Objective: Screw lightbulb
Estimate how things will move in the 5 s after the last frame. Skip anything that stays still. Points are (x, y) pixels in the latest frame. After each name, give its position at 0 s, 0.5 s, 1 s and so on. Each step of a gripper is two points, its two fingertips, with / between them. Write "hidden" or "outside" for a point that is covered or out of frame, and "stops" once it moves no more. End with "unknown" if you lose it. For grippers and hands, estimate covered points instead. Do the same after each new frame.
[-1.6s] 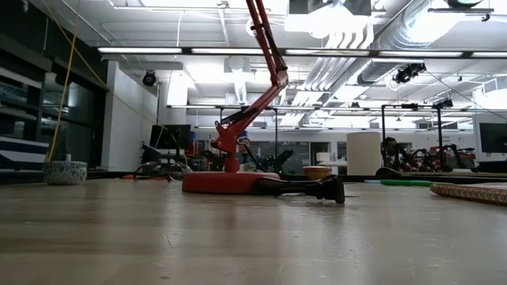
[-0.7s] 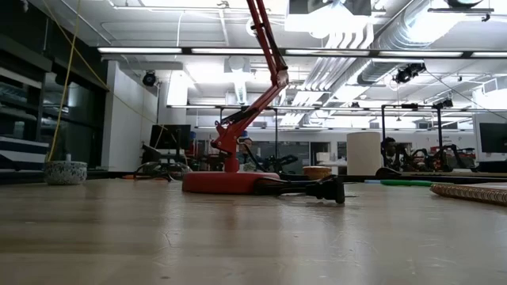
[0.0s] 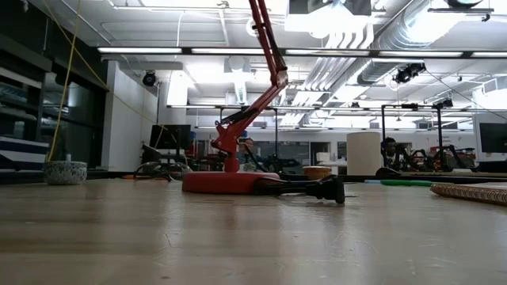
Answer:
black robot gripper: outside outside outside outside outside outside outside outside outside (90, 9)/(96, 9) (102, 14)/(108, 13)

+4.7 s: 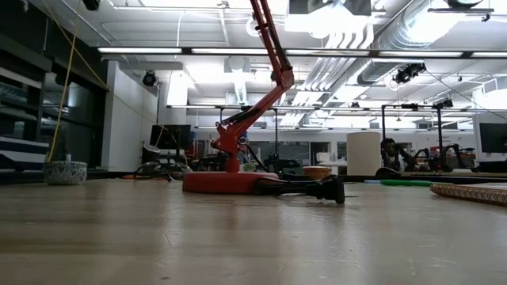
red articulated desk lamp: (250, 120) (250, 120) (250, 120) (250, 120) (250, 120) (250, 120) (249, 120) (245, 120) (236, 120) (232, 120) (231, 120)
black robot gripper: (90, 9)/(96, 9) (110, 17)/(116, 16) (132, 12)/(137, 12) (169, 8)/(173, 8) (197, 5)/(201, 5) outside outside outside outside outside outside

